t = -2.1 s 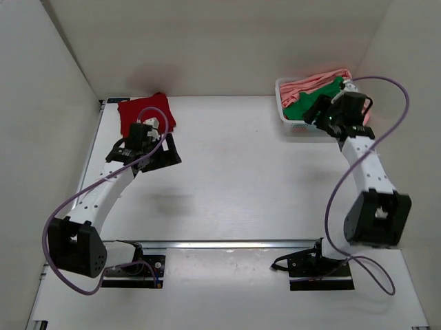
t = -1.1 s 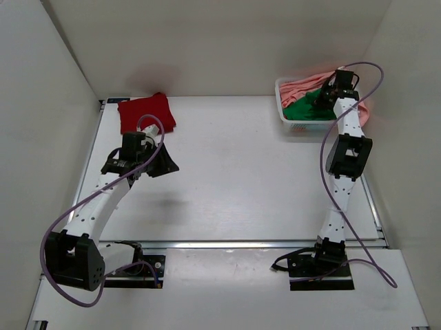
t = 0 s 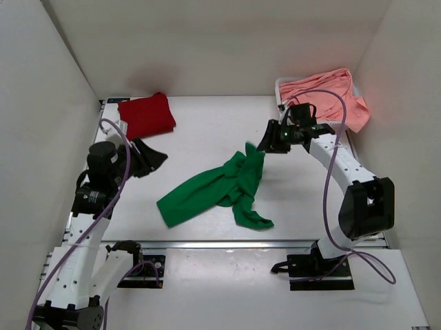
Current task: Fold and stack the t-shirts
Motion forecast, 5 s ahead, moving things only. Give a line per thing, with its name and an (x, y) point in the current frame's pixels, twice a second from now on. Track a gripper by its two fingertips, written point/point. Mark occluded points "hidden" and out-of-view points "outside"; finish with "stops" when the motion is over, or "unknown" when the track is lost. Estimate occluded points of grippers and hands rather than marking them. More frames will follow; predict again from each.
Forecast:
green t-shirt: (224, 189) (224, 190) (224, 190) (223, 184) (218, 138) (202, 110) (221, 173) (223, 176) (225, 171) (224, 167) (224, 165)
robot's left gripper: (159, 159)/(167, 155) (166, 206)/(179, 201) (149, 204)/(164, 196) (163, 202)/(164, 202) (149, 94)/(149, 94) (139, 144)/(141, 142) (136, 199)/(149, 189) (141, 215)/(154, 206) (148, 172)/(161, 164) (147, 201)/(160, 191) (171, 179)/(171, 179)
robot's right gripper: (258, 148)/(264, 150) (265, 168)/(273, 169) (233, 171)/(242, 169) (230, 171)/(231, 171) (260, 90)/(260, 90) (269, 140)/(269, 140) (278, 182)/(287, 185) (286, 200)/(299, 203) (286, 209)/(294, 211) (274, 211)/(282, 211) (275, 216)/(275, 216)

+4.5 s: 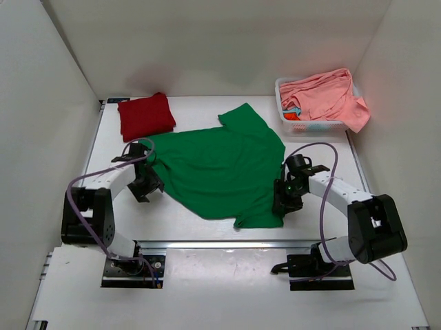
green t-shirt: (224, 167) (224, 165) (226, 170) (228, 184) (225, 184) (222, 182) (222, 182) (222, 182) (221, 181) (224, 160) (228, 137)
robot's left gripper: (148, 200)/(162, 190) (171, 179)/(171, 179) (157, 153)/(157, 153) (150, 131)/(150, 131) (156, 139)/(163, 130) (139, 173)/(149, 161) (131, 177)/(144, 169) (141, 181)/(142, 180) (143, 185)/(143, 185) (133, 127)/(133, 127) (110, 61)/(110, 61)
robot's right gripper: (274, 211)/(282, 212) (275, 216)/(275, 216) (301, 163)/(301, 163) (325, 113)/(325, 113) (261, 90)/(270, 90) (279, 146)/(291, 148) (275, 194)/(287, 196) (268, 220)/(280, 221) (259, 226)/(259, 226) (273, 121)/(273, 121) (303, 68)/(303, 68)

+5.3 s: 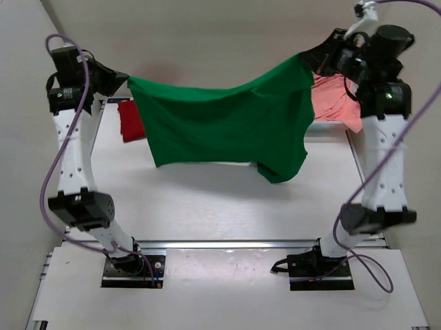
green t-shirt: (231, 122) (233, 100) (221, 122) (224, 180) (225, 178) (225, 166) stops
robot's left gripper: (126, 75)/(126, 75) (124, 58)/(124, 58) (140, 128)/(140, 128) (146, 203)/(146, 203) (144, 193)/(144, 193) (147, 176)/(147, 176) (148, 172)/(152, 167) (149, 182)/(154, 176) (150, 184)/(150, 184) (143, 180)/(146, 176) (149, 181)/(154, 175)
robot's right gripper: (300, 56)/(300, 56) (296, 62)/(296, 62) (282, 128)/(282, 128) (285, 213)/(285, 213) (289, 214)/(289, 214) (296, 188)/(296, 188) (294, 180)/(296, 181) (292, 173)/(295, 175) (290, 179)/(293, 181) (289, 185)/(292, 186) (288, 185)/(291, 187)

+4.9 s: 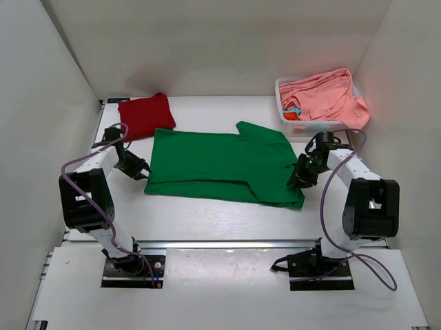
robot's left gripper: (147, 177)/(151, 171) (154, 184)/(159, 178) (153, 175)/(153, 175) (154, 164)/(154, 164) (154, 167)/(154, 167) (154, 168)/(154, 168) (152, 172)/(152, 172) (153, 173)/(153, 173) (153, 173)/(153, 173) (152, 178)/(152, 178) (148, 182)/(148, 182)
robot's right gripper: (288, 185)/(291, 186) (288, 186)/(291, 188) (287, 186)/(290, 187) (284, 185)/(289, 187) (286, 186)/(293, 190) (287, 187)/(291, 189) (287, 188)/(288, 189) (289, 195)/(292, 196) (291, 188)/(291, 188) (289, 197)/(289, 197) (291, 200)/(291, 200)

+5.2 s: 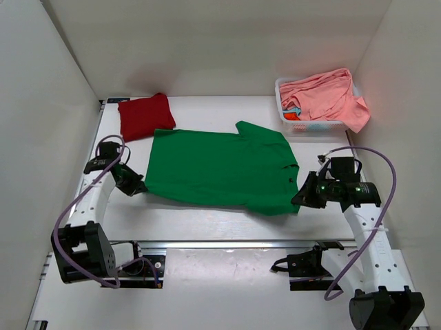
green t-shirt: (223, 168) (222, 175) (221, 178) (223, 171) (222, 169) (221, 167) (221, 166) (221, 166) (218, 171) (214, 178) (212, 182)
robot's left gripper: (146, 189)/(146, 189) (143, 198)/(143, 198) (144, 212)/(144, 212) (143, 183)/(143, 183) (149, 172)/(149, 172) (147, 176)/(147, 176) (142, 179)/(148, 173) (148, 186)/(154, 181) (156, 193)/(163, 189) (148, 219)/(156, 214) (138, 164)/(144, 158)
robot's right gripper: (292, 201)/(292, 201) (287, 211)/(287, 211) (288, 214)/(288, 214) (289, 197)/(289, 197) (287, 181)/(287, 181) (286, 168)/(286, 168) (284, 154)/(284, 154) (281, 171)/(286, 173) (275, 200)/(281, 201) (283, 214)/(289, 216) (271, 150)/(276, 151)

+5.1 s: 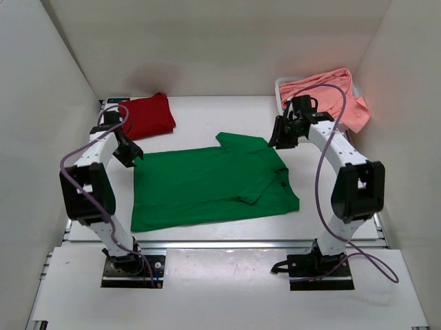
green t-shirt: (212, 183) (212, 183) (212, 183) (212, 183) (212, 182) (212, 181) (212, 186) (214, 193) (214, 196) stops
robot's left gripper: (136, 165)/(142, 158) (131, 155)/(138, 147) (136, 156)/(138, 154) (139, 155)/(139, 155) (140, 155)/(140, 155) (140, 154)/(140, 154) (137, 160)/(137, 160) (132, 176)/(132, 176) (133, 187)/(133, 187) (127, 199)/(135, 191) (156, 178)/(160, 176)
robot's right gripper: (269, 146)/(274, 147) (263, 132)/(268, 133) (261, 129)/(266, 130) (255, 131)/(263, 132) (255, 137)/(260, 138) (254, 131)/(254, 131) (262, 134)/(262, 134) (269, 162)/(269, 162) (273, 172)/(273, 172) (275, 197)/(277, 197) (275, 196)/(279, 197)

